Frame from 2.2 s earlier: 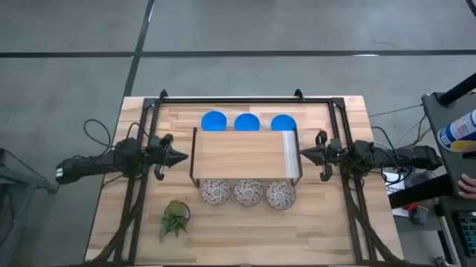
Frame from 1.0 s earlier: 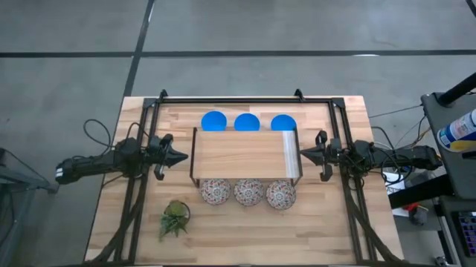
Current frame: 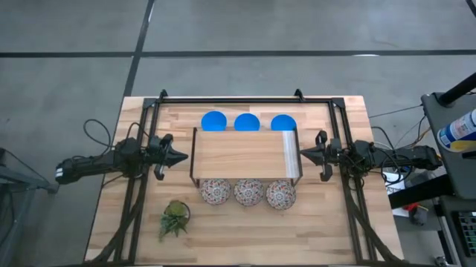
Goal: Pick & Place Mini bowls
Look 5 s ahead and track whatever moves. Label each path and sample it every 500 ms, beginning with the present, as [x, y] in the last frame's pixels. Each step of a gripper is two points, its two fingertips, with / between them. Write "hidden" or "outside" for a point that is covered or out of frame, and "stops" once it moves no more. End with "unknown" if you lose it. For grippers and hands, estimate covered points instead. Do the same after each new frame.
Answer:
robot's right gripper: [300, 152]/[300, 152] [300, 152]/[300, 152] [300, 151]/[300, 151] [315, 146]/[315, 146] [324, 175]/[324, 175] [320, 233]/[320, 233] [287, 235]/[289, 235] [285, 219]/[291, 217] [277, 220]/[278, 214] [277, 214]/[278, 209] [276, 209]/[277, 206]

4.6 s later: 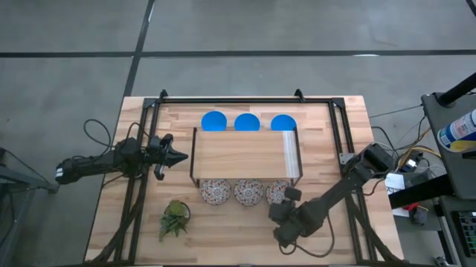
patterned mini bowl: [281, 195] [280, 194] [277, 202] [275, 184] [273, 166] [278, 151] stops
robot's right gripper: [277, 214]/[278, 209] [276, 208]/[277, 206] [270, 215]/[270, 215] [261, 224]/[261, 224] [269, 178]/[269, 178] [271, 164]/[271, 164] [273, 165]/[273, 165] [272, 164]/[272, 164] [269, 166]/[271, 161] [257, 174]/[260, 167] [248, 203]/[249, 196]

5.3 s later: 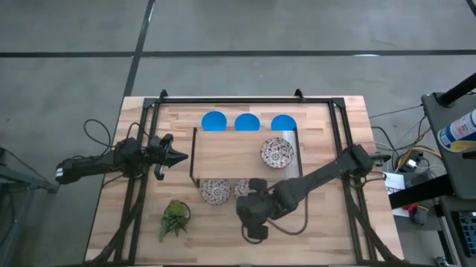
patterned mini bowl: [248, 191] [248, 191] [248, 191] [248, 191] [249, 192] [252, 194] [257, 195] [263, 167] [264, 151] [268, 141] [283, 143]
robot's right gripper: [246, 214]/[247, 208] [248, 216]/[247, 210] [247, 214]/[247, 208] [246, 208]/[247, 204] [252, 206]/[252, 203] [248, 217]/[248, 217] [247, 223]/[247, 223] [261, 180]/[261, 180] [259, 162]/[259, 161] [261, 160]/[261, 160] [280, 160]/[280, 160]

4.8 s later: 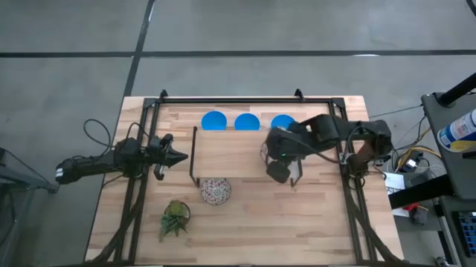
patterned mini bowl: [283, 142] [284, 145] [281, 143] [277, 147] stops
robot's right gripper: [275, 156]/[275, 156] [281, 162]/[281, 162] [282, 159]/[282, 159] [279, 164]/[279, 164] [280, 166]/[280, 166] [280, 166]/[279, 161] [277, 165]/[276, 158] [277, 165]/[276, 157] [269, 158]/[270, 151] [261, 161]/[261, 161] [263, 168]/[263, 168]

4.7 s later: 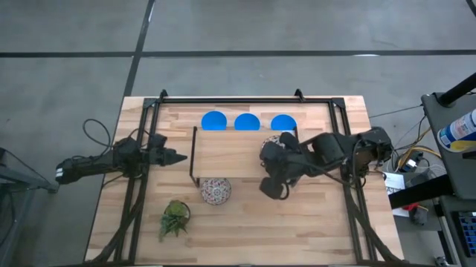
robot's left gripper: [187, 159]/[187, 159] [170, 153]/[170, 153] [135, 138]/[135, 138] [185, 125]/[185, 125] [202, 155]/[202, 155] [219, 192]/[219, 192] [215, 211]/[215, 211] [215, 205]/[217, 209] [215, 204]/[218, 212] [213, 204]/[215, 212] [214, 200]/[216, 206]
robot's right gripper: [262, 165]/[262, 165] [263, 168]/[263, 168] [264, 169]/[264, 169] [275, 169]/[275, 169] [291, 161]/[291, 161] [299, 156]/[299, 156] [313, 157]/[313, 157] stops

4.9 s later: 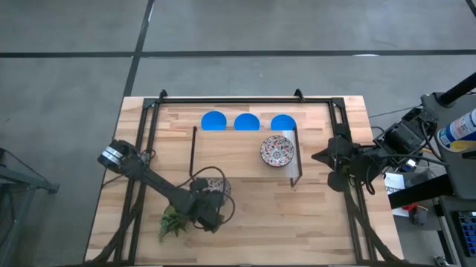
patterned mini bowl: [216, 190] [226, 201] [235, 213] [253, 212] [273, 209] [277, 192] [280, 173] [284, 164] [286, 150] [280, 137] [270, 125]
robot's left gripper: [213, 200]/[216, 207] [220, 207]/[220, 207] [238, 225]/[238, 225] [252, 226]/[252, 226] [260, 207]/[260, 207] [258, 175]/[258, 175] [255, 162]/[255, 162] [260, 154]/[259, 154] [275, 121]/[265, 129] [265, 53]/[263, 65] [242, 34]/[247, 44]
robot's right gripper: [312, 158]/[312, 158] [312, 158]/[312, 158] [311, 163]/[311, 163] [309, 189]/[309, 188] [321, 194]/[313, 183] [315, 173]/[305, 162] [309, 173]/[299, 163] [304, 178]/[303, 178] [303, 170]/[303, 170] [292, 158]/[292, 158] [273, 138]/[273, 138]

